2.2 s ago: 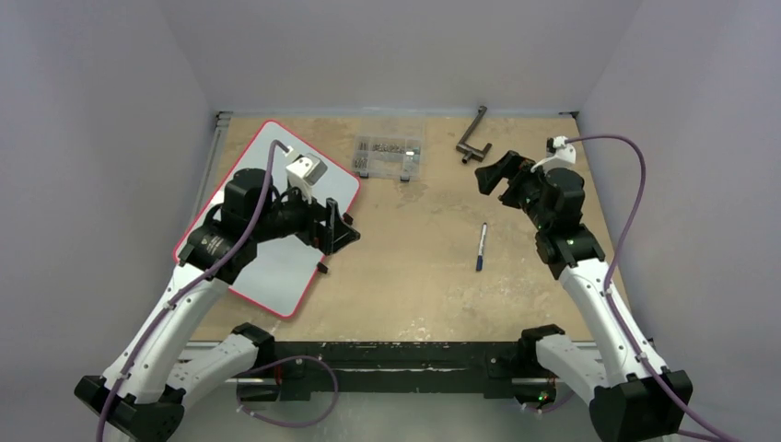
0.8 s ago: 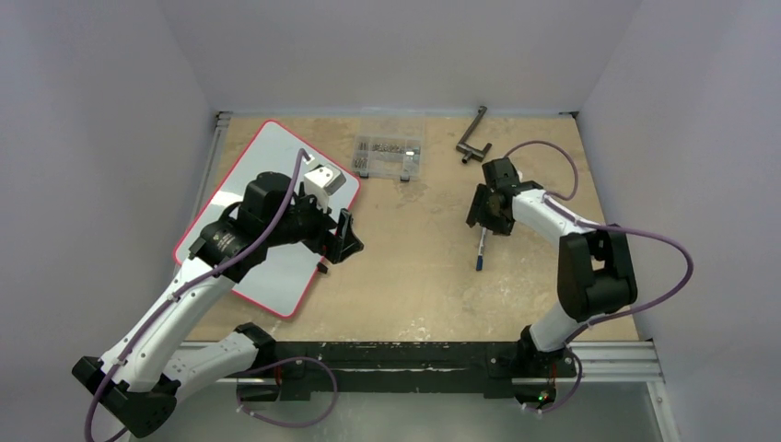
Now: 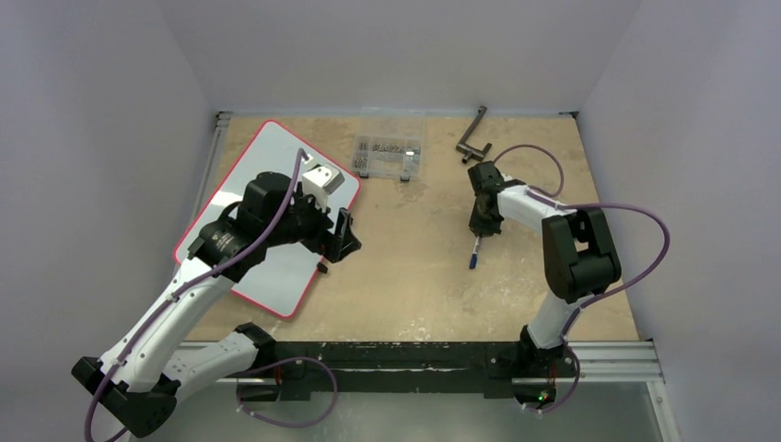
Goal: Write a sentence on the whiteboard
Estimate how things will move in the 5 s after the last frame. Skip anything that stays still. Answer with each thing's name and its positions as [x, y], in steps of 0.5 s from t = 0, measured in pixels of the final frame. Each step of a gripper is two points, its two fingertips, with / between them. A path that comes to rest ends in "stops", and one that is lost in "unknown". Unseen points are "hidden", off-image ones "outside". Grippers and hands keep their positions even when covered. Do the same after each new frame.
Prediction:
white marker pen: [477, 243] [468, 226] [459, 210] [448, 217] [450, 213] [450, 211] [449, 210] [451, 215] [453, 219] [453, 223] [452, 226]
blue marker cap: [472, 261] [462, 244] [448, 233] [437, 243] [438, 241] [437, 240] [435, 239] [430, 236] [424, 233] stops
robot's left gripper: [335, 225]/[360, 244] [334, 225]/[360, 243] [355, 226]/[375, 245] [397, 236]/[409, 252] [419, 237]/[423, 252] [433, 235]/[439, 247] [445, 240]/[445, 241] [441, 245]/[442, 247] [430, 240]/[431, 242] stops
robot's right gripper: [480, 233]/[480, 233] [473, 212]/[473, 212] [465, 195]/[465, 195] [451, 207]/[451, 207] [457, 200]/[457, 200] [457, 196]/[457, 196] [454, 198]/[454, 198] [446, 201]/[452, 197] [435, 213]/[440, 209] [432, 225]/[434, 222] [431, 227]/[432, 225]

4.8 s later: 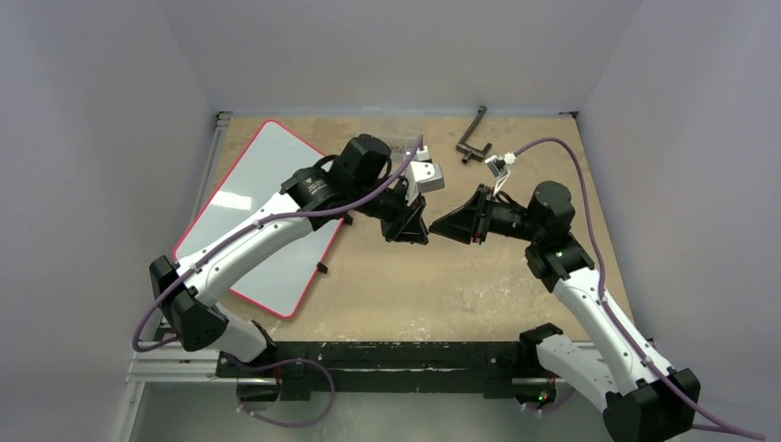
white marker pen: [453, 226] [452, 227] [450, 233] [448, 233] [447, 233] [454, 226] [468, 210] [497, 201] [516, 200] [521, 203] [523, 206]
blue marker cap: [421, 234] [421, 237] [420, 240] [419, 243] [418, 242] [425, 234] [417, 242] [413, 244] [427, 251] [442, 254] [447, 255]
robot's left gripper: [428, 238]/[429, 240] [428, 242]/[429, 244] [424, 244]/[424, 246] [423, 247]/[424, 249] [421, 245]/[422, 251] [426, 240]/[426, 241] [420, 244]/[420, 246] [417, 243]/[418, 245] [431, 251]/[432, 251] [434, 241]/[443, 246] [402, 210]/[431, 223]
robot's right gripper: [431, 227]/[433, 225] [430, 229]/[431, 227] [430, 237]/[430, 235] [428, 238]/[428, 237] [427, 236]/[427, 236] [432, 230]/[432, 230] [456, 208]/[456, 208] [483, 199]/[484, 199] [503, 195]/[504, 195] [514, 196]/[515, 196] [515, 199]/[516, 200]

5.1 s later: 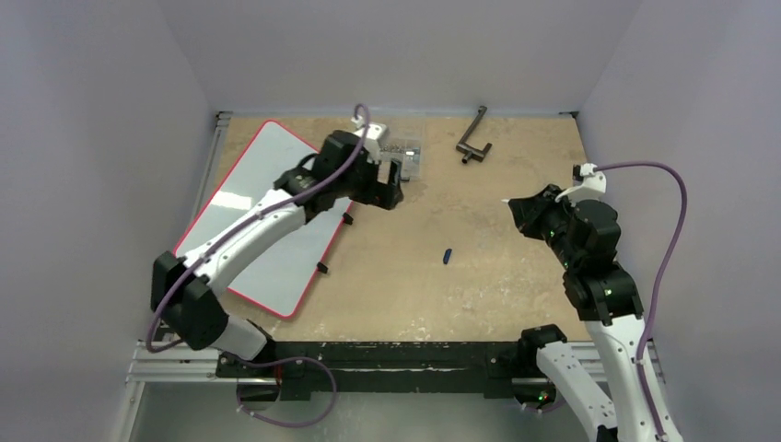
red-framed whiteboard: [271, 219] [271, 219] [271, 219] [271, 219] [274, 219] [296, 222] [317, 226] [335, 225] [364, 228] [377, 230] [381, 231]
white marker pen: [524, 206] [519, 210] [515, 214] [512, 215] stops
robot's left gripper: [371, 187]/[403, 197] [251, 152]/[289, 146] [226, 160]/[255, 144] [230, 160]/[254, 143] [242, 168]/[260, 152] [273, 167]/[286, 158] [300, 165]/[309, 160] [323, 165]/[332, 161] [362, 166]/[370, 163] [369, 171]/[386, 166] [323, 149]/[352, 147]
robot's right gripper: [514, 201]/[515, 201] [509, 201]/[510, 202] [504, 209]/[505, 209] stops

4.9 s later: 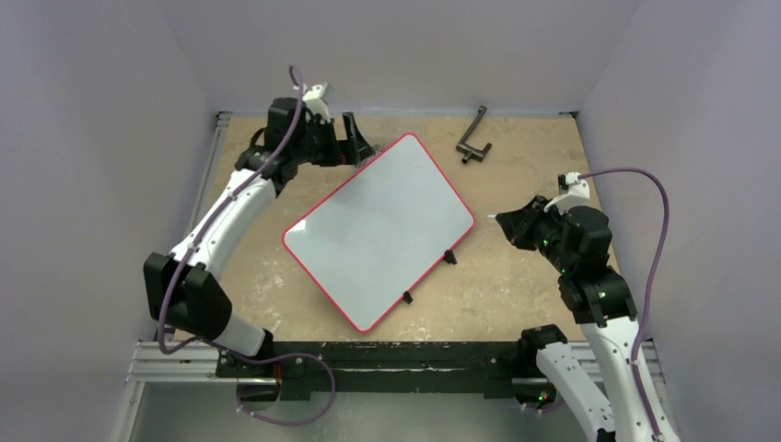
white marker pen: [510, 221] [500, 213] [486, 210] [468, 207] [451, 210] [439, 216] [412, 229] [395, 235] [369, 242] [351, 240] [349, 238]
robot's left gripper: [344, 152]/[373, 151] [303, 179]/[330, 178] [314, 207]/[332, 205] [327, 222]/[334, 220] [328, 217]/[334, 216] [334, 215]/[335, 215] [335, 217]/[335, 217] [337, 225]/[337, 225] stops
robot's right gripper: [500, 215]/[501, 215] [488, 204]/[489, 204] [476, 204]/[477, 204] [459, 201]/[459, 201] [438, 207]/[439, 207] [434, 209]/[434, 209] [398, 231]/[398, 230] [381, 235]/[381, 234] [357, 245]/[357, 245] [338, 242]/[338, 241] [336, 238]/[337, 238]

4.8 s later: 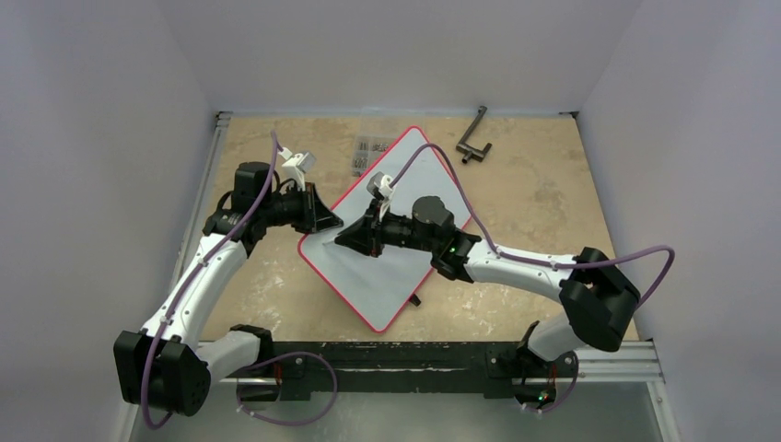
white marker pen: [349, 237] [349, 239] [358, 250] [360, 254] [347, 241] [347, 238] [349, 235] [357, 236] [362, 243] [361, 254] [363, 257]
robot's right gripper: [337, 238]/[337, 237] [337, 241]/[337, 240] [346, 256]/[346, 255] [348, 255]/[349, 254] [335, 244]/[336, 243] [334, 238]/[335, 238] [336, 234]/[337, 233] [346, 234]/[347, 233] [351, 242]/[352, 241] [349, 256]/[350, 255] [347, 262]/[348, 261]

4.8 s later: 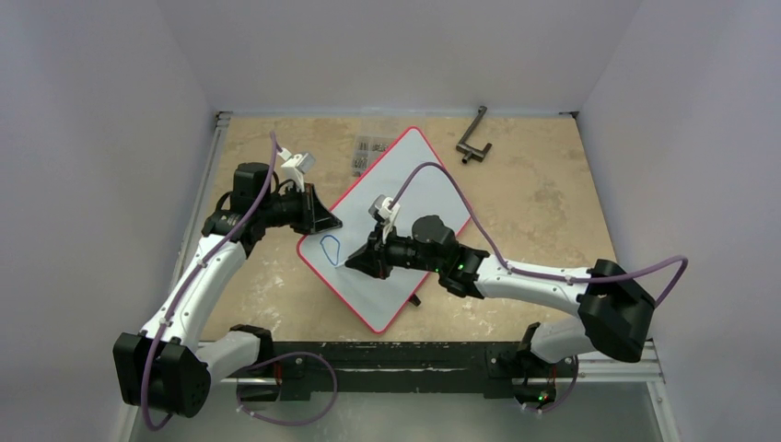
white marker pen: [360, 260] [367, 253] [374, 247] [378, 241] [381, 237] [383, 234] [376, 237] [370, 235] [363, 233] [367, 241] [370, 245]
robot's right gripper: [348, 261]/[348, 260] [350, 262]/[351, 262] [364, 245]/[364, 244] [368, 237]/[368, 236] [370, 233]/[371, 233] [373, 231]/[374, 231] [363, 235]/[364, 234] [352, 230]/[353, 230] [351, 231]/[352, 230] [358, 240]/[359, 239] [360, 247]/[361, 246]

